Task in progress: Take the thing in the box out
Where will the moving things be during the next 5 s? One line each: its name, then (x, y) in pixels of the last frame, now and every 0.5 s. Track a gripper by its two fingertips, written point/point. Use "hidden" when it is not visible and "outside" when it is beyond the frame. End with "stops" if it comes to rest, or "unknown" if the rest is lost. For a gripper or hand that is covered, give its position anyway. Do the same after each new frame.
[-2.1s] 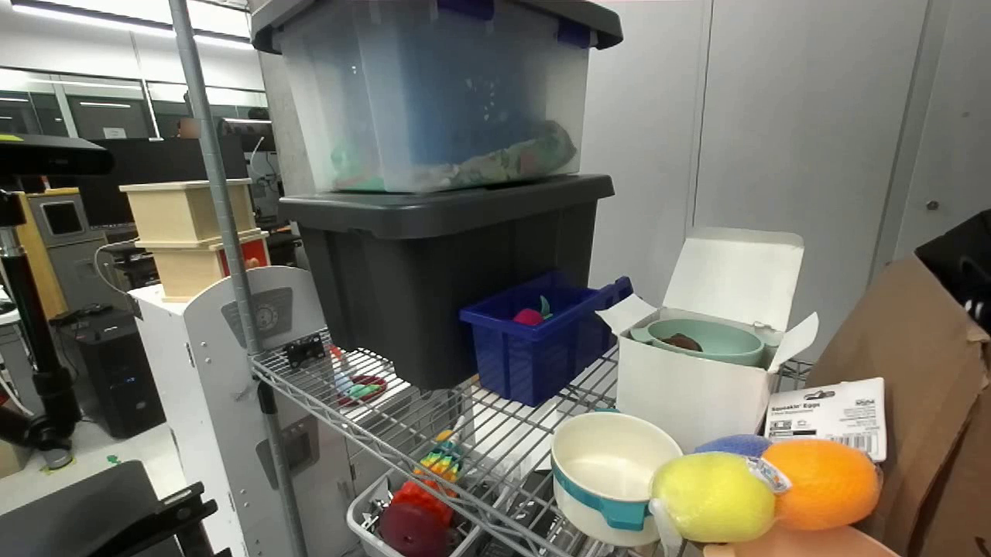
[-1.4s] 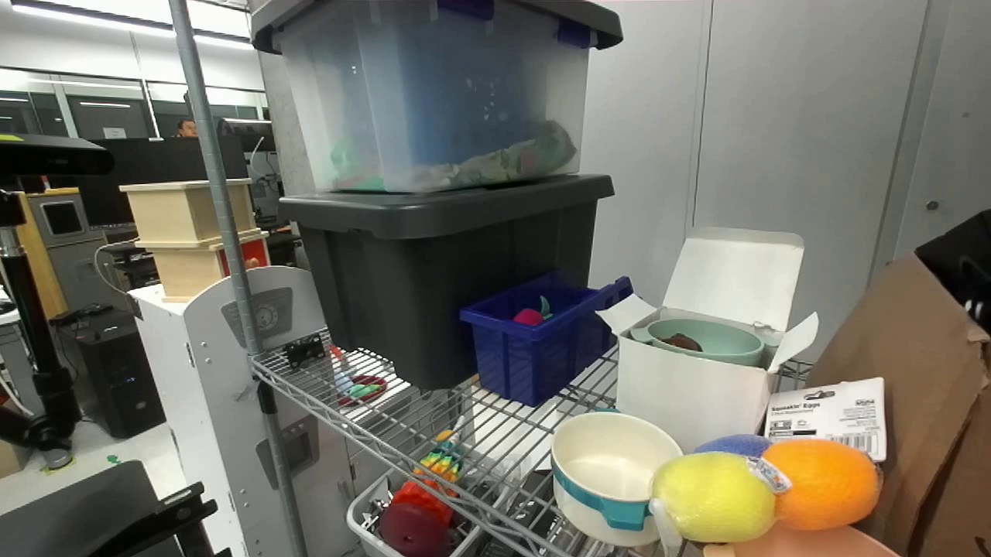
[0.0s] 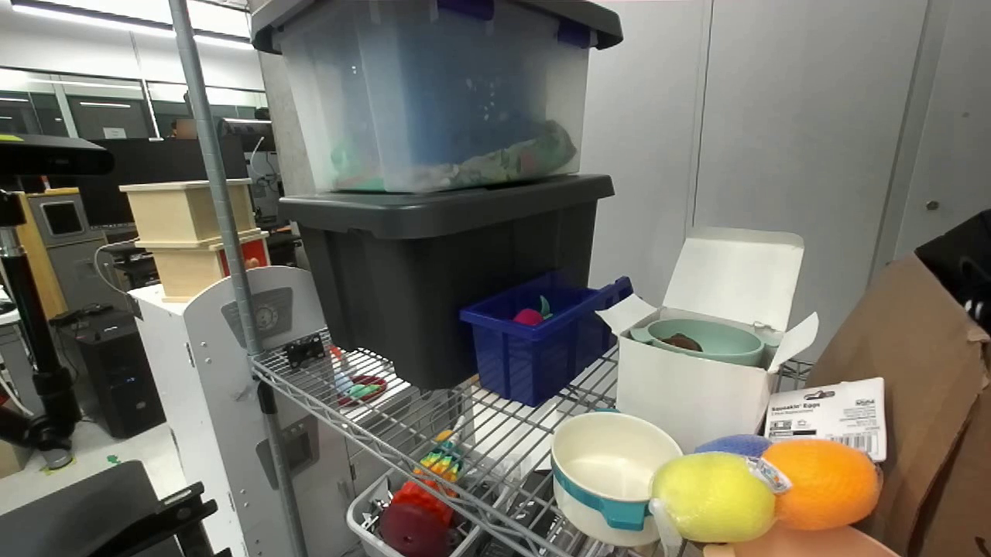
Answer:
gripper: outside outside outside outside outside (442, 29)/(337, 79) (607, 225)/(495, 217) (704, 284)/(590, 264) (757, 267)/(646, 254) (797, 238)/(689, 233) (806, 234)/(700, 230)

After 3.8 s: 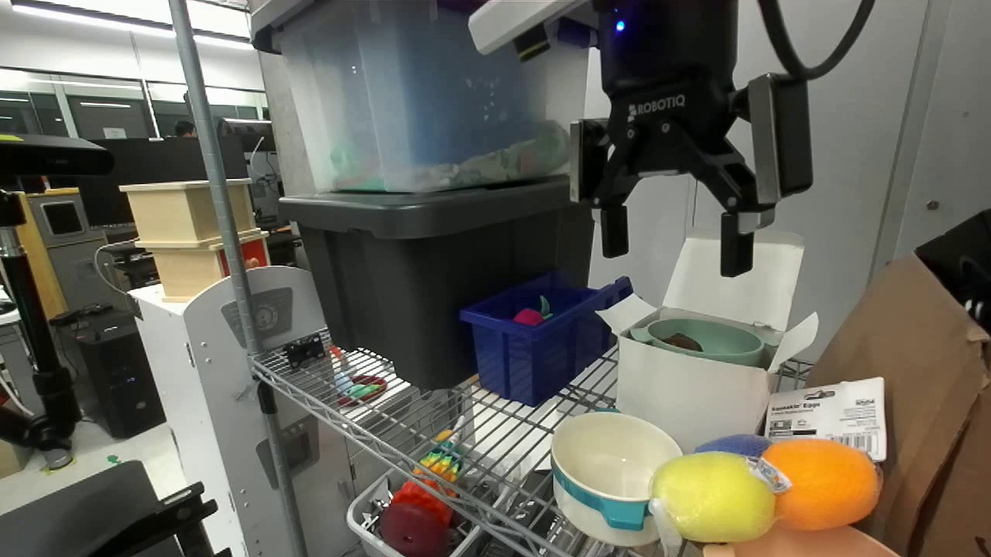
gripper: (735, 274)/(622, 259) (787, 244)/(679, 237) (803, 237)/(697, 232) (817, 230)/(709, 227) (828, 229)/(719, 226) (828, 249)/(720, 242) (796, 265)/(701, 254) (757, 288)/(672, 272) (746, 313)/(665, 294) (739, 330)/(660, 309) (736, 335)/(660, 314)

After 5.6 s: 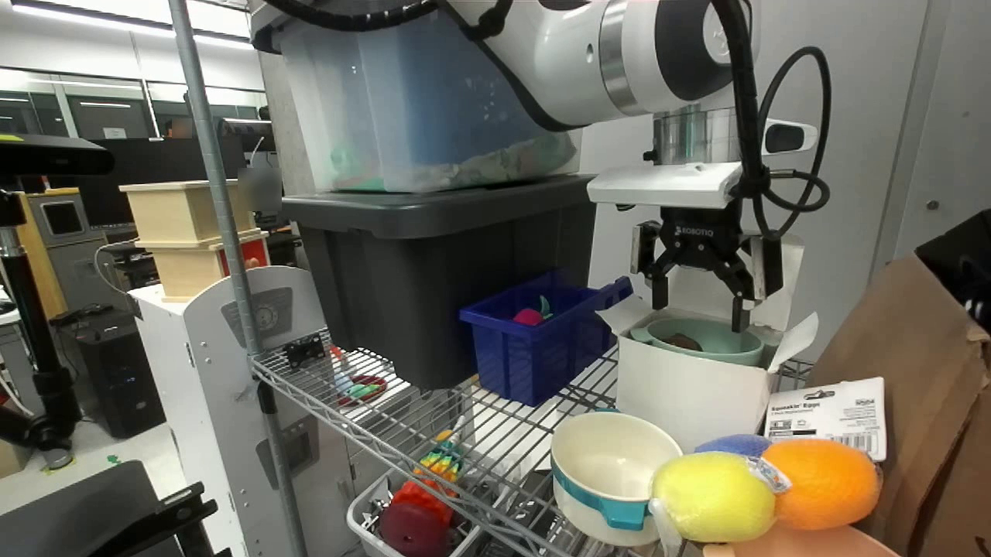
gripper: (737, 329)/(663, 310) (732, 345)/(660, 324) (730, 361)/(660, 339) (714, 351)/(678, 340) (716, 316)/(716, 316) (741, 291)/(740, 291) (743, 280)/(705, 272) (731, 291)/(657, 272) (717, 311)/(645, 290) (722, 334)/(648, 309) (733, 358)/(658, 330)

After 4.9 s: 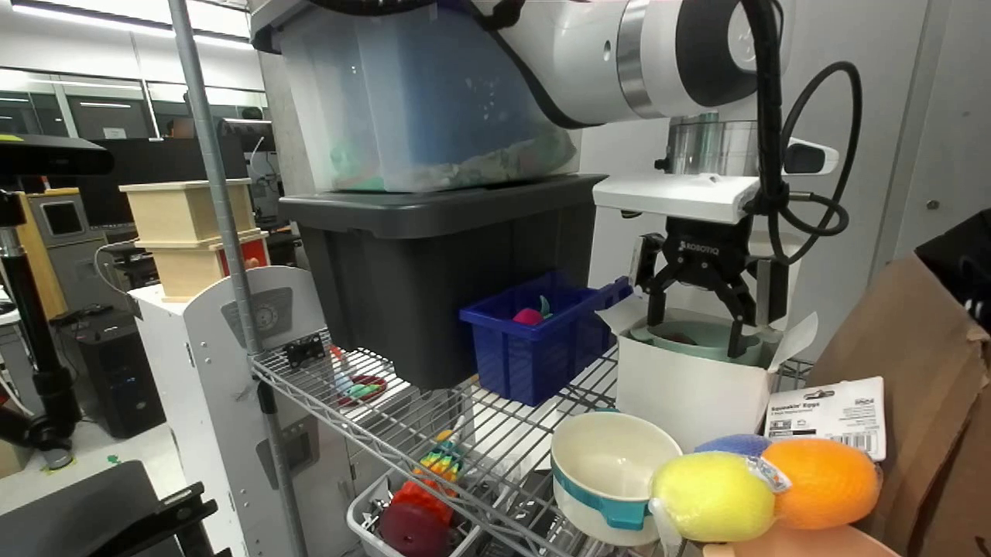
brown and orange toy: (678, 344) hidden hidden hidden hidden (681, 344) (691, 346) (694, 339) (692, 317) (685, 286) (662, 244)
gripper: (734, 355)/(658, 327) (730, 346)/(656, 320) (721, 310)/(652, 288) (716, 333)/(647, 308) (724, 356)/(656, 328) (730, 374)/(667, 345) (709, 376)/(684, 365) (705, 370)/(694, 365) (710, 330)/(699, 325) (701, 304)/(690, 300) (684, 253)/(671, 251)

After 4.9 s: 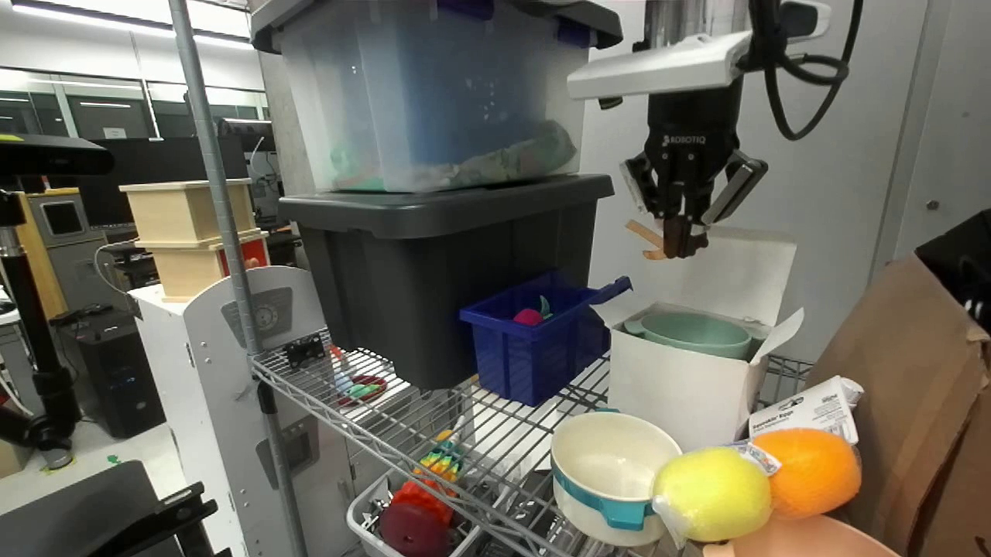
brown and orange toy: (669, 241) (620, 263) (578, 342) (575, 371) (601, 396) (611, 433) (615, 475) (616, 486) stops
gripper: (688, 260)/(675, 257) (643, 277)/(629, 274) (601, 364)/(588, 358) (594, 389)/(581, 383) (627, 419)/(613, 414) (651, 405)/(603, 387) (671, 377)/(589, 350) (673, 344)/(589, 321) (591, 286)/(511, 272) (394, 206)/(320, 205) (124, 135)/(81, 153)

